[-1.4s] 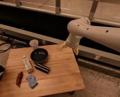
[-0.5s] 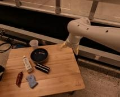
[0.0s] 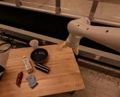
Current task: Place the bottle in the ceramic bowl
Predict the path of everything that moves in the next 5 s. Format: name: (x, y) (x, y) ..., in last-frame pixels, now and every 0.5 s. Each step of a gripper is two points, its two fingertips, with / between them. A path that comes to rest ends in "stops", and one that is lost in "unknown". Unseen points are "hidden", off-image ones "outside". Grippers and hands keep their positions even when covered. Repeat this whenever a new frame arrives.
robot's right gripper: (62, 49)/(76, 54) (62, 49)/(76, 54) (62, 49)/(76, 54) (62, 49)/(76, 54) (59, 49)/(74, 53) (57, 49)/(72, 52) (56, 49)/(70, 52) (53, 49)/(68, 51) (50, 49)/(65, 51) (48, 49)/(63, 51) (46, 50)/(61, 50)

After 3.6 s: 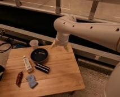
robot's right gripper: (53, 49)/(67, 51) (50, 49)/(65, 51) (47, 50)/(62, 51) (46, 50)/(61, 50) (42, 51)/(57, 50) (39, 52)/(54, 51) (35, 53)/(50, 51) (32, 55)/(48, 51) (29, 58)/(44, 54) (26, 59)/(41, 55) (23, 60)/(39, 56)

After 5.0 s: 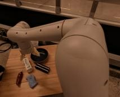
robot's right gripper: (23, 60)/(39, 56) (22, 61)/(37, 57) (20, 62)/(35, 57) (16, 57)/(31, 51) (13, 55)/(28, 50) (16, 58)/(30, 53) (16, 60)/(30, 55) (17, 63)/(31, 57) (17, 64)/(31, 59) (19, 64)/(32, 59) (19, 65)/(33, 61)

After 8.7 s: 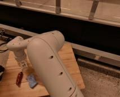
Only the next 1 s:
robot's right gripper: (22, 65)/(24, 65) (18, 68)/(28, 64) (15, 69)/(30, 63)

